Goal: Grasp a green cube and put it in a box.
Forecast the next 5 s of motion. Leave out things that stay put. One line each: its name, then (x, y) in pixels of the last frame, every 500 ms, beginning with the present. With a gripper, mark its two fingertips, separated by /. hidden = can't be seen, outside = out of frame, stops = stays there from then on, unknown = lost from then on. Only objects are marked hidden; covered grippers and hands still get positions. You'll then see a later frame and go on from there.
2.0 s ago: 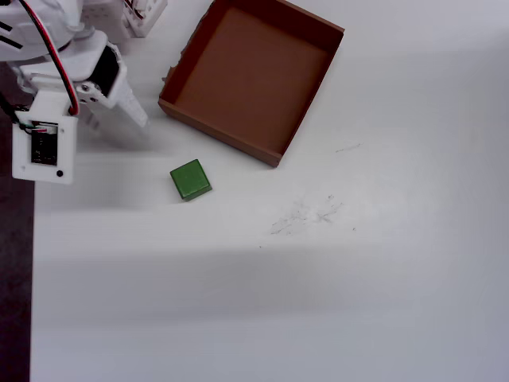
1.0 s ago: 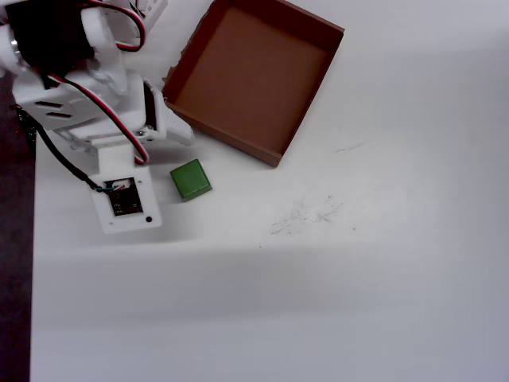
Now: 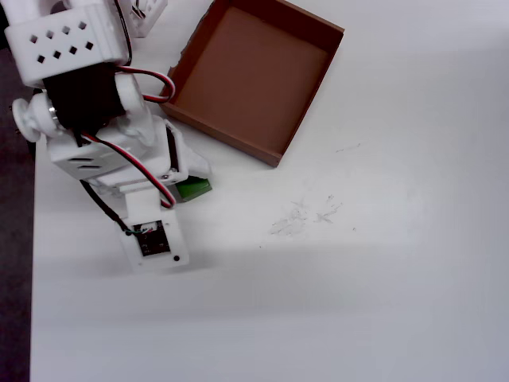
green cube: (191, 180) (191, 180) (191, 180) (191, 180) (190, 180) (189, 179) (177, 166) hidden hidden hidden hidden
white robot gripper: (211, 175)/(152, 186) (216, 175)/(160, 188) (219, 179)/(165, 191) (218, 179)/(170, 188) (212, 178)/(173, 188) (204, 175)/(173, 187) (196, 159)/(161, 173) (229, 94)/(198, 108) (253, 73)/(224, 88) (260, 73)/(231, 88) (266, 70)/(231, 88)

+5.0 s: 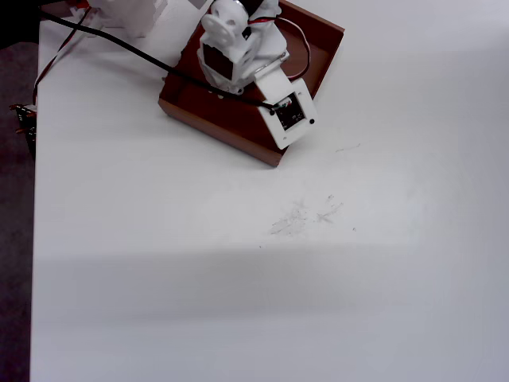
white robot gripper: (266, 70)/(231, 88) (268, 76)/(228, 93) (227, 123)/(169, 130) (162, 124)/(121, 114) (123, 130)/(94, 112) (111, 136)/(87, 117) (106, 137)/(83, 117) stops

